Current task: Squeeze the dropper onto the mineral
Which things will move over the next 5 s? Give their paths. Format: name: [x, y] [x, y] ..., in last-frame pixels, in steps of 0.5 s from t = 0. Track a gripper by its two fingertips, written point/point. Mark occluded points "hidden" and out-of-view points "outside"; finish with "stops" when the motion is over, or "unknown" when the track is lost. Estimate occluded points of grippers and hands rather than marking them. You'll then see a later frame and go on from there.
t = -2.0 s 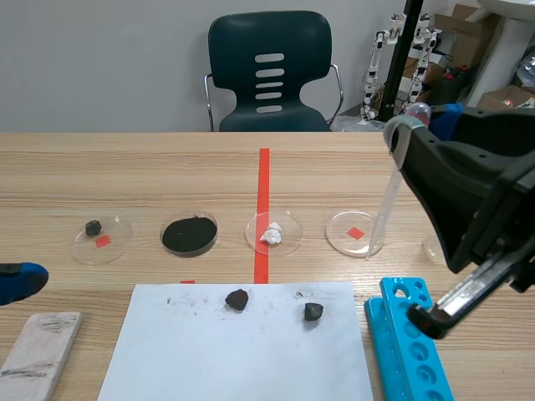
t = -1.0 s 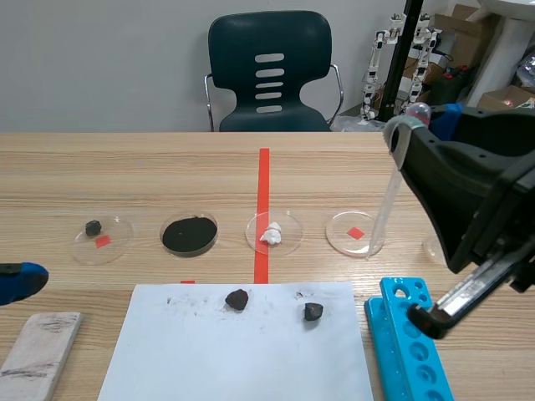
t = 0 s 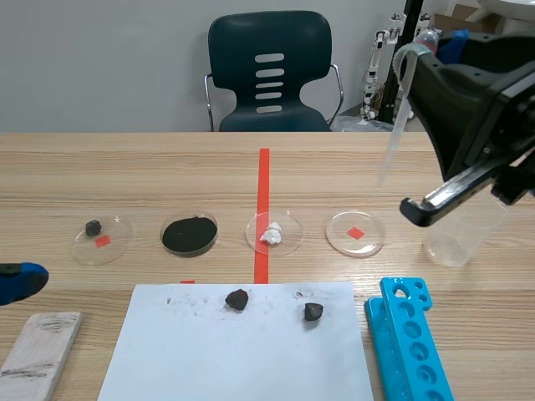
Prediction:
clear plastic dropper: [407, 99] [371, 116] [328, 134] [289, 160] [283, 166] [273, 165] [274, 170] [275, 174] stops
robot's right gripper: [410, 60]/[421, 54] [373, 84]/[381, 80] [328, 103]/[334, 101] [286, 128]/[292, 126] [279, 135]/[285, 133] [269, 134]/[275, 132] [269, 139]/[275, 137] [269, 144]/[275, 142] stops

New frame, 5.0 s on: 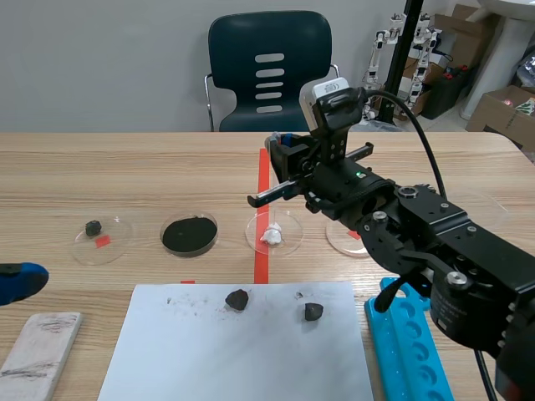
clear plastic dropper: [275, 175] [275, 174] [275, 174] [275, 174] [275, 174] [273, 147] [313, 148] [328, 161] [333, 171] stops
robot's right gripper: [271, 143]/[273, 142] [271, 143]/[273, 142] [271, 142]/[273, 141] [271, 142]/[273, 141] [271, 142]/[273, 141] [272, 112]/[274, 111] [310, 104]/[312, 103] [336, 120]/[340, 118] stops

